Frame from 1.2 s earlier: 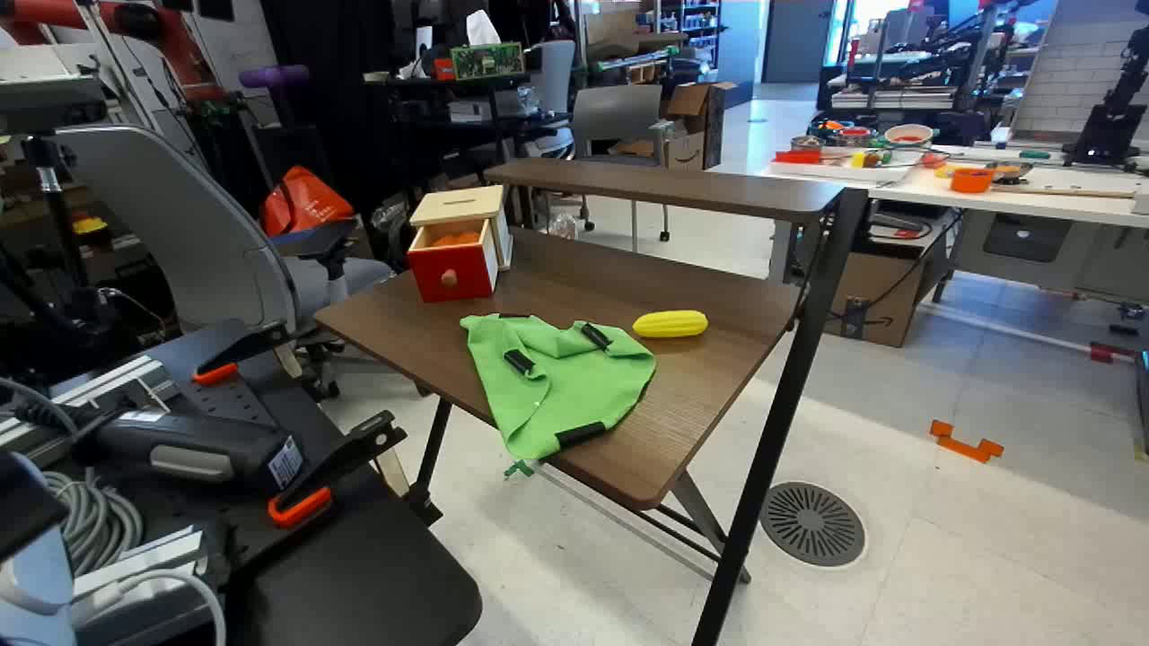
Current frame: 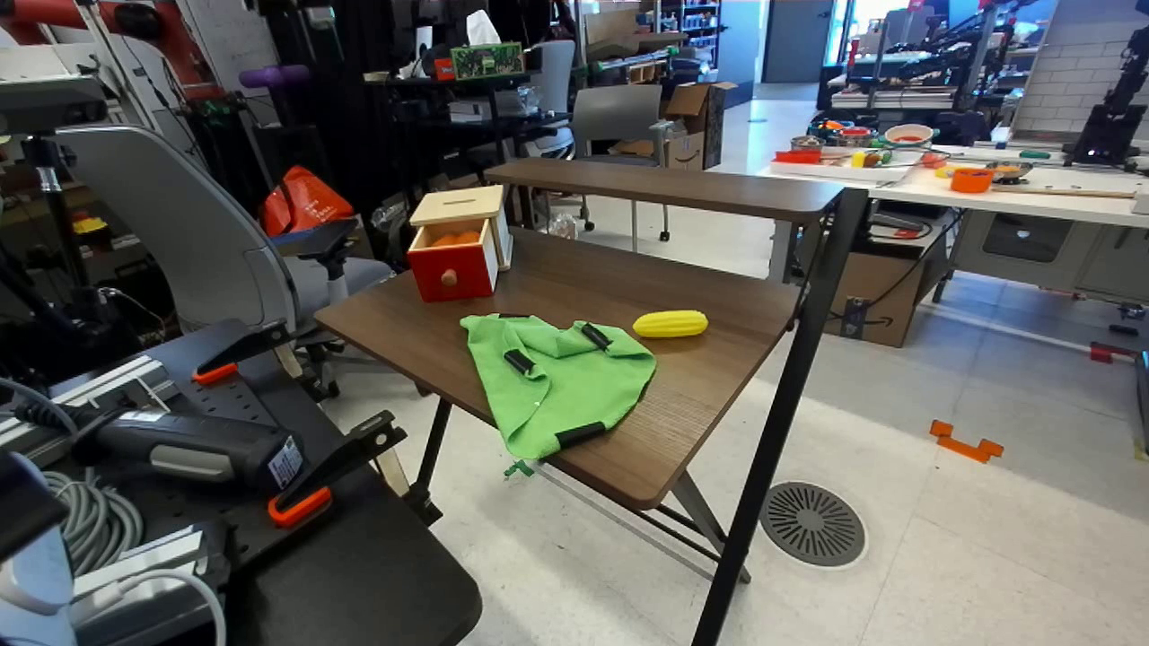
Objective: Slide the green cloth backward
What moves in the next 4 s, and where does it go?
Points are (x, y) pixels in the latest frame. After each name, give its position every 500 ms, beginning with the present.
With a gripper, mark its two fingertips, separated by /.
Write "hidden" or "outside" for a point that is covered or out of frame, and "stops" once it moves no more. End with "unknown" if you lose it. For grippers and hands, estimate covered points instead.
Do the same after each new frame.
green cloth: (557, 382) (557, 382) (557, 382) (557, 381) (567, 365) (576, 349) (586, 329) (596, 304) (603, 285)
robot gripper: outside outside outside (532, 369)/(502, 339) (543, 363)/(518, 336) (554, 357)/(534, 332) (566, 343)/(550, 321) (580, 317)/(564, 297) (591, 298)/(574, 280)

